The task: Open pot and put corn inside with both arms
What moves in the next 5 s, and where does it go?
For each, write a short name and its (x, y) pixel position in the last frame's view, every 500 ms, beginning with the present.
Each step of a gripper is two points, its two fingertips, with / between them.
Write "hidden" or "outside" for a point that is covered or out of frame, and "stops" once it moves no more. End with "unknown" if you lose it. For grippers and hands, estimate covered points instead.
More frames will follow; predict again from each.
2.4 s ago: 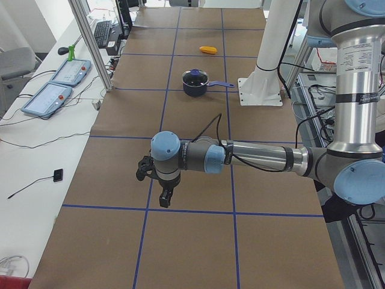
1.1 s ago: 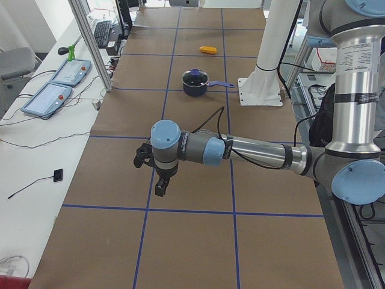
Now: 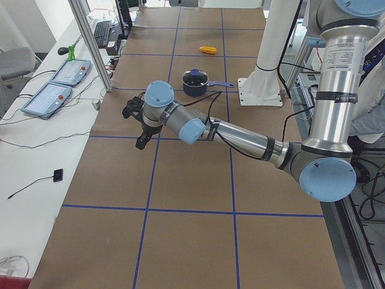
glass pot lid with blue knob: (196, 77) (196, 77) (196, 77) (196, 77) (196, 77) (196, 76) (196, 74) (197, 72) (189, 81) (180, 99) (176, 124)
robot's left gripper: (142, 147)/(154, 131) (151, 122)/(157, 108) (171, 97)/(172, 85) (190, 78)/(188, 68) (196, 77)/(195, 68) (196, 78)/(194, 70) (195, 78)/(194, 72) (196, 74)/(195, 67) (192, 78)/(193, 71) (174, 97)/(178, 90) (170, 123)/(176, 115)

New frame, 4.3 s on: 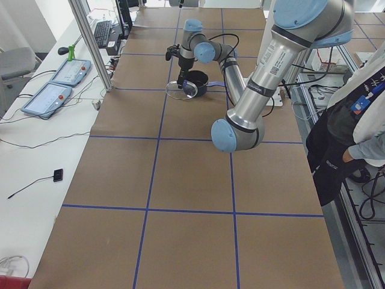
glass pot lid with blue knob: (182, 90) (178, 114) (177, 137) (183, 156) (186, 167) (186, 169) stops
robot's left gripper: (180, 88)/(183, 82) (169, 113)/(174, 105) (175, 140)/(181, 132) (183, 158)/(188, 149) (183, 170)/(188, 160) (183, 172)/(189, 162) (179, 171)/(187, 158) (158, 180)/(168, 165) (155, 199)/(166, 181) (156, 203)/(166, 184) (156, 203)/(166, 183)
robot's right gripper: (180, 8)/(179, 3) (180, 9)/(179, 4) (180, 9)/(180, 4) (180, 9)/(180, 4) (180, 9)/(180, 4) (180, 9)/(180, 4) (180, 9)/(180, 4) (183, 16)/(184, 12) (191, 31)/(192, 26) (198, 48)/(200, 41) (205, 53)/(206, 46)

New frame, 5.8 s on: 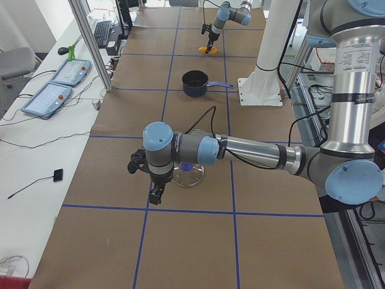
yellow corn cob: (208, 50) (200, 56) (195, 65) (190, 74) (193, 81) (195, 85) (197, 83) stops
robot's left gripper: (158, 202)/(168, 182) (160, 202)/(169, 182) (164, 201)/(171, 181) (164, 201)/(171, 181) (164, 202)/(171, 181) (166, 203)/(173, 183) (171, 206)/(177, 185) stops
robot's right gripper: (205, 53)/(206, 50) (197, 59)/(198, 56) (187, 65)/(189, 62) (185, 73)/(187, 69) (181, 69)/(184, 63) (163, 44)/(166, 38) (160, 19)/(160, 12) (177, 7)/(177, 2) (189, 7)/(190, 1) stops

